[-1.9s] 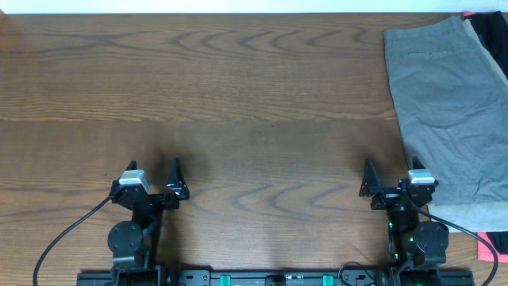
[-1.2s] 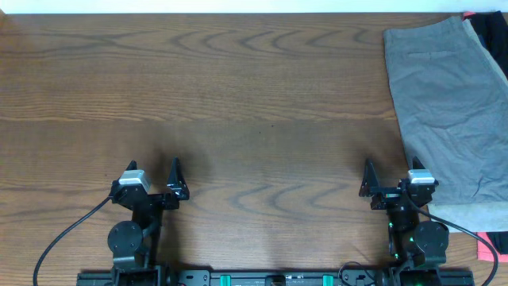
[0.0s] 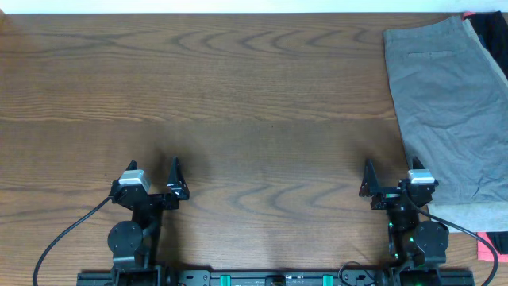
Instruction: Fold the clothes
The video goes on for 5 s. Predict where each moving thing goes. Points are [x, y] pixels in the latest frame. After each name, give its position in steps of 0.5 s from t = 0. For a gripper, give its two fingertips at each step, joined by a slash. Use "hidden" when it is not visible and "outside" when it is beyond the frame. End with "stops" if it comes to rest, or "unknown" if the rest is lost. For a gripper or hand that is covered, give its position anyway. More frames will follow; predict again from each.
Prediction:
robot's right gripper: [369, 159]/[412, 158] [369, 159]/[412, 158] [369, 159]/[412, 158] [369, 159]/[412, 158] [369, 159]/[412, 158] [364, 160]/[406, 157] [331, 189]/[347, 167] [350, 139]/[384, 125] [367, 51]/[411, 51] [384, 50]/[421, 46] [387, 60]/[417, 57]

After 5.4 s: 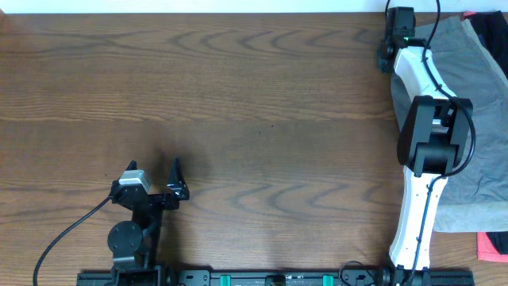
grey shorts: [452, 115] [453, 115] [456, 112] [420, 113] [337, 124] [284, 142] [275, 144] [275, 144] [275, 144] [275, 142] [279, 139]
robot's right gripper: [398, 60]/[405, 59] [404, 58]/[404, 58] [422, 37]/[422, 37] [358, 30]/[358, 30] [242, 82]/[242, 82] [199, 118]/[220, 104] [313, 85]/[354, 85] [349, 140]/[386, 147] [340, 165]/[359, 170] [347, 169]/[347, 169] [354, 156]/[354, 156]

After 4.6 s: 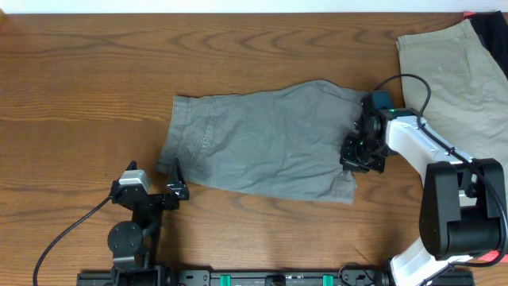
grey shorts: [275, 141] [280, 139] [284, 136] [287, 134] stops
robot's left gripper: [138, 160]/[177, 158] [138, 160]/[177, 158] [138, 160]/[177, 158] [138, 160]/[177, 158] [138, 160]/[177, 158] [160, 159]/[194, 164] [193, 164]/[217, 181] [143, 140]/[181, 131] [151, 135]/[185, 125] [173, 154]/[202, 146] [189, 151]/[198, 149]
robot's right gripper: [347, 167]/[347, 167] [357, 153]/[357, 153] [353, 135]/[391, 143] [418, 102]/[459, 118] [433, 108]/[474, 128] stops

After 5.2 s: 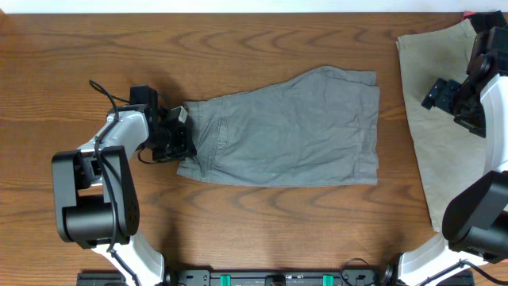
grey shorts: [290, 133] [261, 138] [249, 142] [260, 148] [267, 153] [268, 152] [268, 152] [268, 152] [270, 152] stops
robot's left gripper: [194, 151]/[195, 151] [162, 150]/[163, 150] [170, 118]/[171, 117] [245, 142]/[246, 142] [282, 159]/[283, 159] [288, 158]/[289, 158] [277, 155]/[302, 164] [292, 157]/[295, 158] [304, 177]/[304, 177] [302, 181]/[306, 182] [212, 144]/[249, 141]

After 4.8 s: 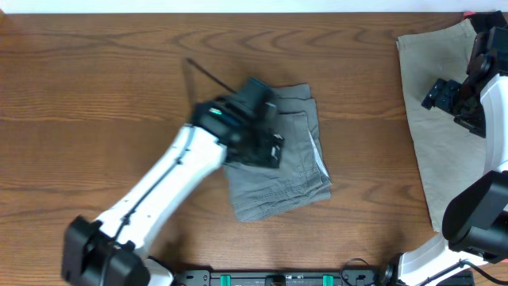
grey shorts: [273, 153] [273, 153] [273, 153] [273, 152] [233, 129] [128, 128] [103, 117] [112, 77] [119, 58] [123, 58] [128, 57]
robot's left gripper: [248, 153]/[281, 159] [205, 164]/[239, 159] [227, 172]/[244, 170] [234, 167]/[235, 167] [201, 134]/[202, 133] [100, 160]/[100, 159] [108, 158]/[108, 157] [131, 103]/[132, 103] [136, 94]/[136, 93] [140, 88]/[141, 87] [141, 87]/[141, 86]

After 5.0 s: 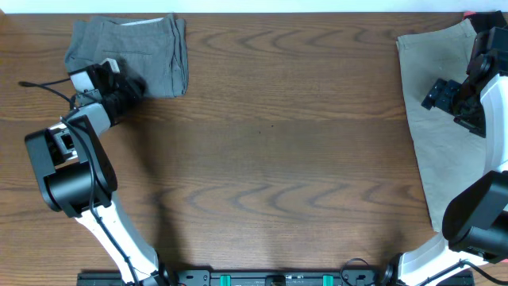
robot's left gripper: [141, 87]/[141, 86] [129, 91]/[130, 91] [135, 79]/[140, 76] [113, 98]/[130, 82] [122, 76]/[124, 75] [150, 86]/[151, 86] [164, 75]/[168, 72] [164, 126]/[188, 109] [164, 195]/[198, 191] [160, 206]/[199, 208] [163, 170]/[203, 185]

